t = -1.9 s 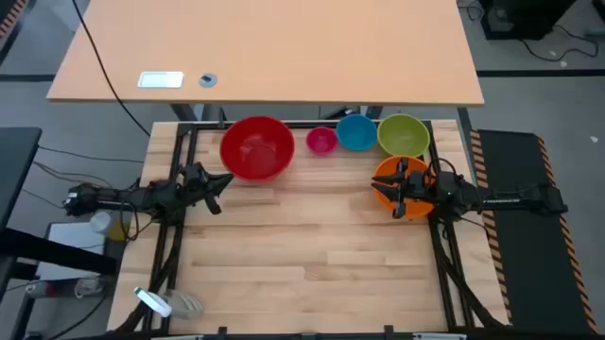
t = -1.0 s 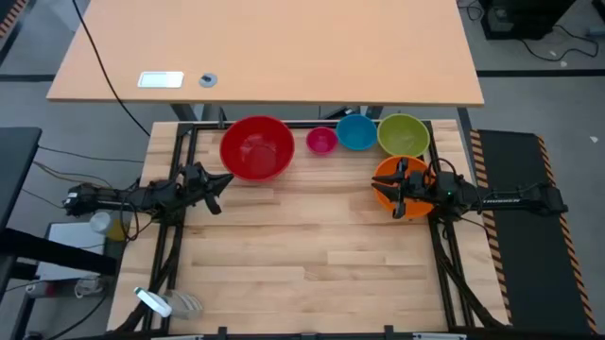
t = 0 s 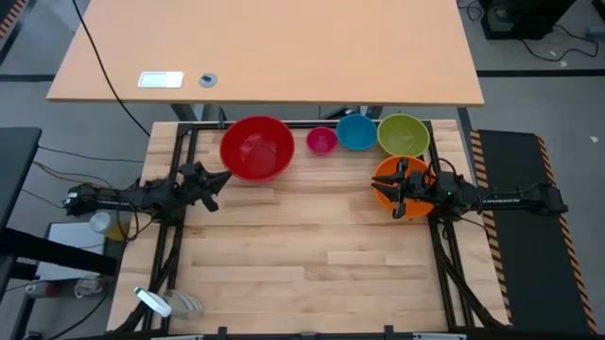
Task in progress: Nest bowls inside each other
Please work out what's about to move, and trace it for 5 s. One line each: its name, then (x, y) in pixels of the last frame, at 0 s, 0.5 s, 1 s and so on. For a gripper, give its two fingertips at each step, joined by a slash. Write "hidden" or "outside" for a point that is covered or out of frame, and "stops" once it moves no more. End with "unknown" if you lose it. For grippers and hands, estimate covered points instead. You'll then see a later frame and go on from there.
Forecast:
orange bowl: (406, 187) (406, 187) (406, 187) (406, 187) (406, 187) (406, 187) (407, 187) (395, 186) (380, 185) stops
robot's left gripper: (230, 172)/(231, 173) (224, 165)/(224, 165) (216, 157)/(216, 158) (213, 152)/(212, 152) stops
robot's right gripper: (371, 183)/(372, 179) (371, 183)/(372, 178) (376, 169)/(376, 166) (363, 154)/(362, 151) (352, 161)/(354, 159) (378, 169)/(386, 163) (385, 175)/(393, 167) (365, 189)/(371, 179) (362, 181)/(368, 171) (372, 156)/(377, 148) (373, 161)/(376, 152)

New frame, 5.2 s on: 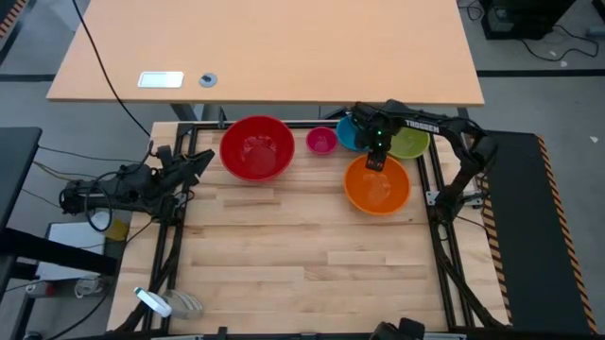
orange bowl: (377, 185) (367, 188) (359, 193) (323, 180) (281, 152) (273, 132) (275, 129) (273, 135) (271, 146) (268, 153) (266, 154)
robot's left gripper: (212, 151)/(214, 153) (218, 156)/(220, 159) (224, 158)/(228, 162) (222, 154)/(226, 158) (218, 149)/(225, 155) (229, 134)/(239, 140) (243, 128)/(255, 133) (251, 132)/(252, 132) (251, 134)/(251, 134) (249, 136)/(249, 136) (250, 159)/(250, 159)
robot's right gripper: (375, 163)/(377, 156) (374, 168)/(374, 168) (369, 174)/(369, 174) (332, 172)/(333, 172) (303, 146)/(303, 146) (301, 124)/(301, 124) (302, 123)/(303, 122) (299, 125)/(300, 125) (296, 128)/(301, 126) (296, 128)/(302, 125) (295, 142)/(301, 137)

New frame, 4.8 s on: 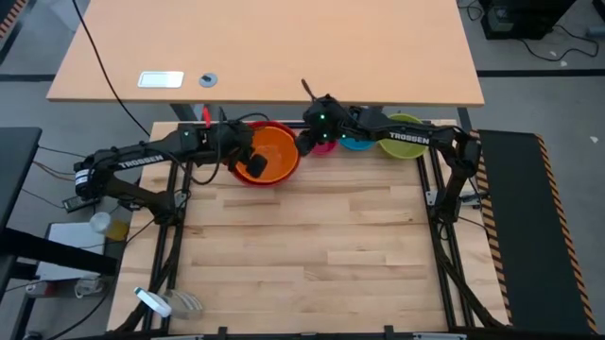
green bowl: (404, 136) (404, 136) (404, 136) (404, 136) (404, 136) (404, 145) (404, 159) (403, 166) (403, 167) (401, 169) (393, 169)
robot's left gripper: (253, 149)/(253, 149) (254, 169)/(254, 169) (252, 156)/(252, 156) (258, 154)/(258, 154) (262, 146)/(263, 147) (261, 148)/(266, 151) (262, 148)/(266, 152) (264, 152)/(268, 156) stops
robot's right gripper: (295, 140)/(302, 135) (293, 157)/(299, 152) (327, 138)/(333, 132) (377, 155)/(385, 151) (388, 162)/(397, 153) (391, 169)/(397, 160) (388, 192)/(392, 186) (387, 168)/(396, 159) (401, 150)/(410, 142) (400, 152)/(407, 145) (393, 157)/(399, 152)

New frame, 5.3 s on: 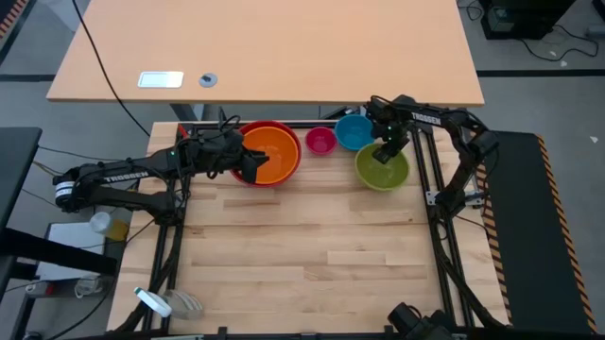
green bowl: (382, 166) (372, 173) (346, 164) (319, 140) (309, 137) (304, 144) (295, 152) (276, 153) (261, 156) stops
robot's left gripper: (264, 153)/(268, 157) (264, 153)/(268, 157) (266, 150)/(275, 156) (275, 140)/(287, 145) (279, 137)/(290, 141) (280, 137)/(281, 137) (275, 142)/(275, 142) (249, 145)/(249, 145) (238, 138)/(239, 139) (239, 138)/(251, 145) (237, 139)/(248, 148)
robot's right gripper: (392, 157)/(395, 154) (390, 161)/(391, 159) (359, 156)/(360, 155) (338, 125)/(339, 124) (330, 129)/(331, 129) (326, 131)/(328, 131) (315, 137)/(324, 132) (309, 132)/(320, 125) (307, 139)/(317, 131) (320, 137)/(330, 130) (338, 136)/(347, 130)

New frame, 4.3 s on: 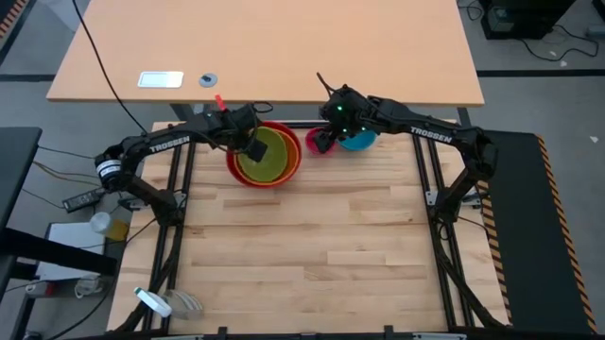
blue bowl: (355, 132) (355, 132) (355, 132) (355, 132) (355, 132) (355, 133) (355, 135) (355, 137) (343, 127) (314, 122) (299, 127)
robot's left gripper: (241, 140)/(249, 144) (239, 136)/(252, 144) (238, 149)/(246, 156) (241, 145)/(249, 152) (246, 140)/(255, 144) (256, 142)/(264, 146) (262, 137)/(270, 142) (263, 139)/(270, 143) (261, 143)/(269, 147) (266, 137)/(274, 139) (274, 132)/(283, 134)
robot's right gripper: (313, 140)/(323, 132) (336, 137)/(346, 130) (337, 136)/(347, 130) (339, 133)/(350, 129) (359, 121)/(370, 116) (370, 133)/(379, 130) (370, 134)/(376, 133) (371, 133)/(372, 133) (359, 119)/(360, 119) (332, 109)/(332, 109) (318, 116)/(319, 116)

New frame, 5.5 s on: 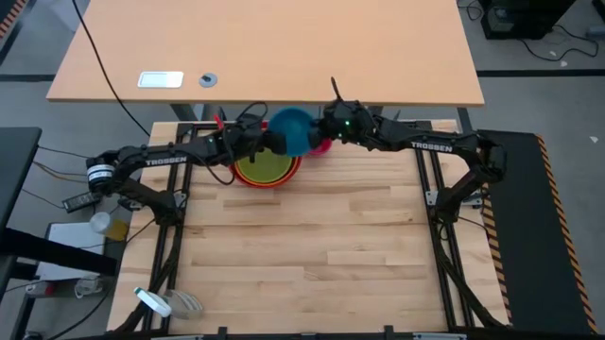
blue bowl: (291, 131) (288, 142) (279, 147) (269, 153) (261, 158) stops
small pink bowl: (317, 141) (317, 141) (317, 141) (317, 141) (317, 141) (317, 141) (317, 141) (318, 142) (321, 145) (320, 142) (303, 122)
robot's left gripper: (277, 133)/(281, 134) (273, 139)/(273, 139) (257, 144)/(257, 144) (246, 147)/(250, 148) (240, 146)/(252, 150) (226, 147)/(235, 153) (242, 139)/(251, 145) (264, 151)/(272, 159) (266, 160)/(273, 165) (263, 155)/(271, 159) (263, 130)/(273, 136)
robot's right gripper: (310, 122)/(311, 122) (304, 130)/(311, 125) (305, 132)/(315, 125) (307, 132)/(317, 124) (311, 132)/(321, 126) (316, 131)/(326, 124) (317, 133)/(328, 127) (324, 138)/(335, 133) (327, 148)/(334, 145) (333, 135)/(334, 135) (315, 110)/(315, 110)

